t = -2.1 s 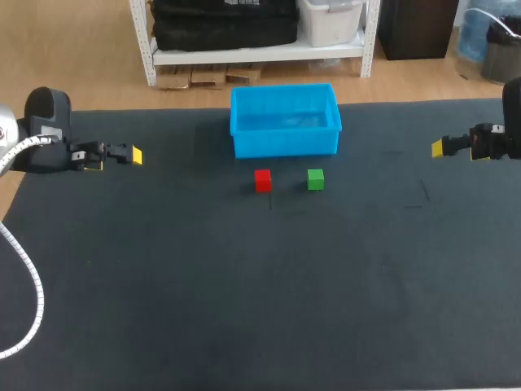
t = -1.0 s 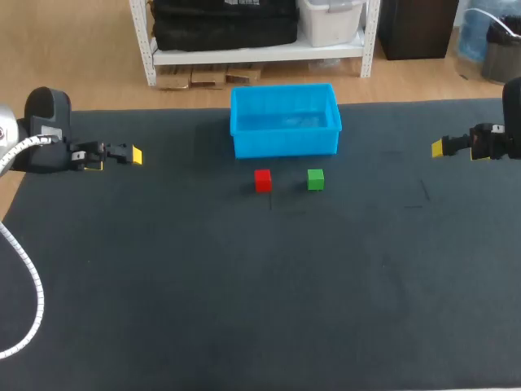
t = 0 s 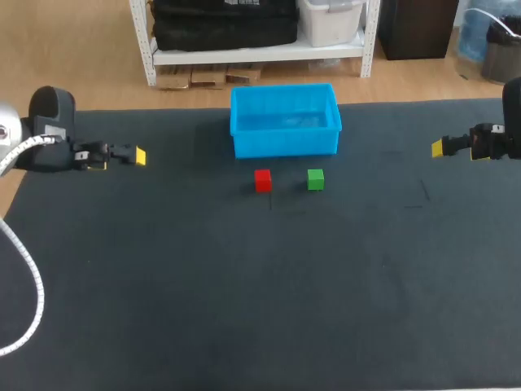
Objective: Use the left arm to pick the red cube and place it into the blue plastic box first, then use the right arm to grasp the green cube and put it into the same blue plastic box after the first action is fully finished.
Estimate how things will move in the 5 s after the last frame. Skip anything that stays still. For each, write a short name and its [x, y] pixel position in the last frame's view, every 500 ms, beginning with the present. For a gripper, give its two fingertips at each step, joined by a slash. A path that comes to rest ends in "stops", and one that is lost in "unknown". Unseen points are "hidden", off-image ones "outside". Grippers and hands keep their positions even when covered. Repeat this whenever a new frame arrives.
robot's left gripper: [104, 164]/[140, 161] [145, 153]/[184, 149] [180, 152]/[222, 148] [181, 150]/[224, 146] [193, 151]/[238, 146] [220, 148]/[265, 146] [229, 151]/[273, 150] [232, 170]/[275, 169] [235, 176]/[277, 171] [234, 181]/[276, 176] [240, 184]/[271, 181]

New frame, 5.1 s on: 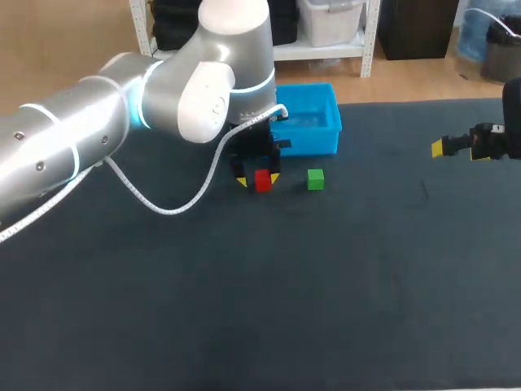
red cube: [263, 181] [261, 176] [261, 156] [256, 133] [249, 124] [239, 121] [233, 120] [239, 108] [252, 99] [263, 105] [268, 115]
robot's left gripper: [244, 184]/[268, 181] [250, 181]/[264, 180] [253, 158]/[268, 157] [247, 135]/[263, 134] [243, 123]/[258, 125] [231, 118]/[244, 121] [226, 120]/[239, 122] [231, 106]/[244, 107] [250, 96]/[263, 98] [258, 106]/[270, 107] [260, 113]/[272, 114]

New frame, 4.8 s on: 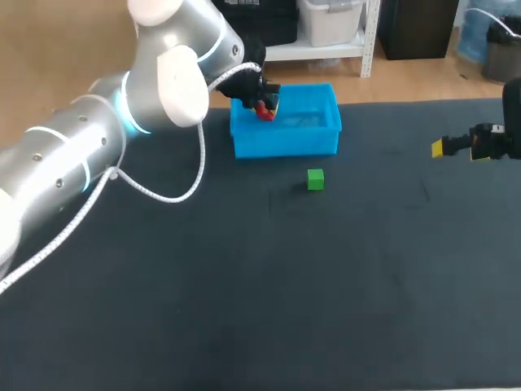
red cube: [266, 110] [270, 122] [273, 134] stops
robot's left gripper: [260, 111]/[272, 112] [261, 115]/[273, 116] [250, 104]/[286, 108] [244, 93]/[281, 98] [229, 103]/[267, 110] [198, 140]/[238, 147] [171, 165]/[208, 172] [168, 160]/[204, 168] [170, 157]/[206, 166] stops
robot's right gripper: [434, 154]/[470, 156] [434, 154]/[470, 156] [434, 154]/[470, 156] [434, 154]/[470, 156] [434, 154]/[470, 156] [434, 154]/[470, 156] [434, 154]/[470, 156] [434, 154]/[470, 156] [426, 153]/[463, 153] [372, 159]/[412, 159] [336, 177]/[379, 173]

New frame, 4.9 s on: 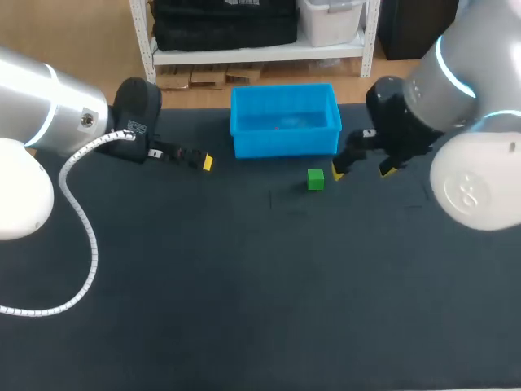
green cube: [316, 179] [316, 179] [316, 179] [316, 179] [316, 179] [316, 179] [316, 179] [316, 179] [323, 178] [321, 145] [325, 126]
robot's right gripper: [337, 178]/[380, 173] [336, 176]/[378, 172] [331, 169]/[375, 166] [316, 171]/[359, 164] [310, 176]/[351, 170] [303, 177]/[343, 170] [304, 183]/[344, 177] [305, 185]/[340, 180] [315, 184]/[329, 182] [310, 157]/[324, 156] [315, 130]/[330, 130]

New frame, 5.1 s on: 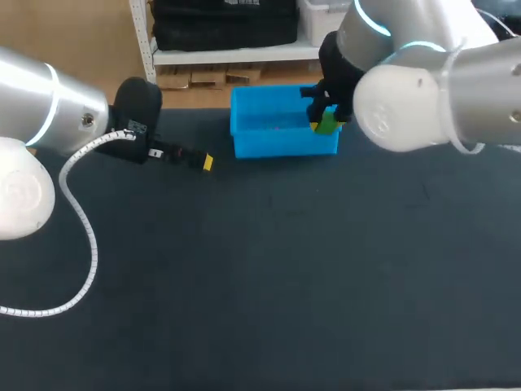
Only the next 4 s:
green cube: [326, 123] [326, 125] [322, 124] [310, 112] [299, 102] [291, 103] hidden hidden hidden
robot's right gripper: [314, 129]/[330, 129] [313, 130]/[328, 130] [312, 128]/[326, 128] [300, 117]/[314, 116] [289, 105]/[303, 105] [283, 108]/[295, 108] [282, 115]/[294, 115] [283, 115]/[296, 115] [270, 109]/[307, 107]

